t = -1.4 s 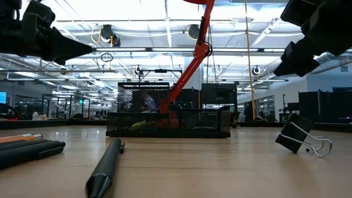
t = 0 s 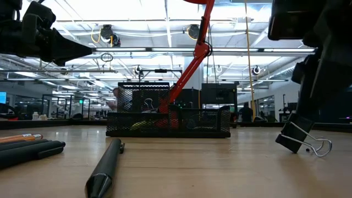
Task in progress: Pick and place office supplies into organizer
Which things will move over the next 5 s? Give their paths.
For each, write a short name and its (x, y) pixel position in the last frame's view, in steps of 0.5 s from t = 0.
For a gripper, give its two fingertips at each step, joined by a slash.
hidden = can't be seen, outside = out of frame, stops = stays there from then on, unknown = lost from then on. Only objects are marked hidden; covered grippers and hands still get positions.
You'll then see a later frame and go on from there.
black binder clip: (300, 135) (295, 138) (289, 140) (271, 129) (252, 119) (187, 57) (147, 59) (139, 92) (137, 106) (130, 119) (129, 122)
robot's right gripper: (311, 106)/(298, 121) (302, 132)/(293, 139) (297, 148)/(284, 149) (289, 148)/(284, 148) (273, 134)/(273, 135) (182, 29)/(182, 29) (156, 85)/(156, 85) (142, 101)/(142, 101) (147, 107)/(148, 107) (135, 80)/(138, 80) outside

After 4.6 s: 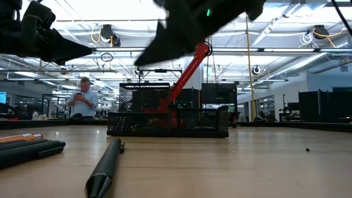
robot's left gripper: (92, 51)/(92, 50) (88, 47)/(87, 46) (89, 34)/(87, 33) (92, 21)/(90, 20) (95, 24)/(93, 24) (95, 29)/(93, 28) (95, 29)/(93, 28) (95, 30)/(92, 29) (94, 38)/(92, 38) stops
robot's right gripper: (134, 61)/(137, 62) outside outside outside outside (285, 8)/(277, 15) outside/(299, 1) outside outside outside outside

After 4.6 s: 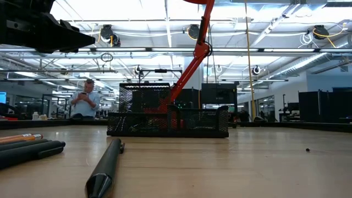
pink sticky note pad: hidden hidden hidden (344, 143) (337, 139) (325, 119) (301, 90) (268, 68) (223, 59) (198, 68) (198, 98)
robot's right gripper: outside outside outside outside outside (347, 87)/(347, 87) (317, 73)/(317, 73) (266, 54)/(266, 54) (225, 41)/(225, 41) (198, 54)/(198, 54) (197, 89)/(197, 89)

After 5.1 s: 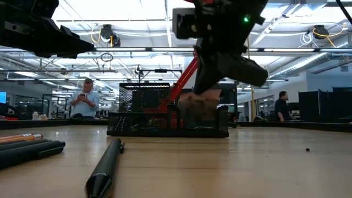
pink sticky note pad: (199, 105) (199, 112) (198, 120) (197, 128) stops
robot's left gripper: (93, 45)/(91, 44) (93, 45)/(91, 44) (93, 45)/(91, 44) (93, 45)/(91, 44) (93, 45)/(91, 44) (93, 45)/(91, 44) (92, 54)/(90, 52) (56, 75)/(50, 73) (25, 59)/(25, 55) (17, 90)/(18, 87) (16, 116)/(25, 113)
robot's right gripper: (197, 94)/(197, 94) (194, 105)/(194, 105) (196, 118)/(194, 115) (187, 71)/(185, 70) (194, 17)/(194, 17) (228, 16)/(228, 16) (243, 18)/(243, 18) (240, 21)/(240, 22) (239, 7)/(238, 8) outside outside

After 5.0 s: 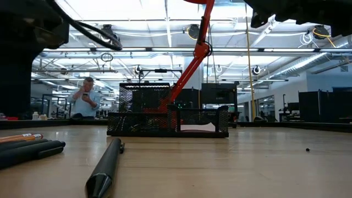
yellow pencil: (10, 137) (10, 137) (8, 137) (11, 137) (12, 137) (13, 137) (20, 138) (32, 122) (53, 88) (129, 33) (161, 40)
yellow pencil: (18, 140) (18, 140) (18, 140) (18, 140) (18, 140) (18, 140) (33, 141) (36, 141) stops
robot's left gripper: (16, 116)/(25, 113) (6, 126)/(19, 127) outside/(1, 156) (4, 154)/(10, 158) (10, 154)/(21, 155) (11, 155)/(20, 156) (12, 156)/(14, 156) (63, 122)/(64, 122) (96, 81)/(96, 81) outside (178, 25)/(179, 25)

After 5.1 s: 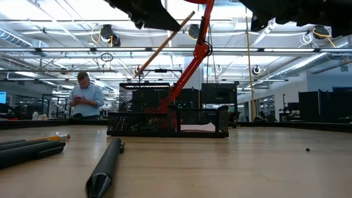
yellow pencil: (164, 45) (161, 70) (164, 92) (165, 97) stops
robot's left gripper: (179, 29)/(180, 29) (173, 54)/(173, 53) (174, 83)/(175, 83) (175, 85)/(176, 85) (171, 52)/(172, 48) (77, 46)/(75, 44) outside outside (19, 116)/(18, 116) (34, 64)/(34, 64) (41, 81)/(50, 76)

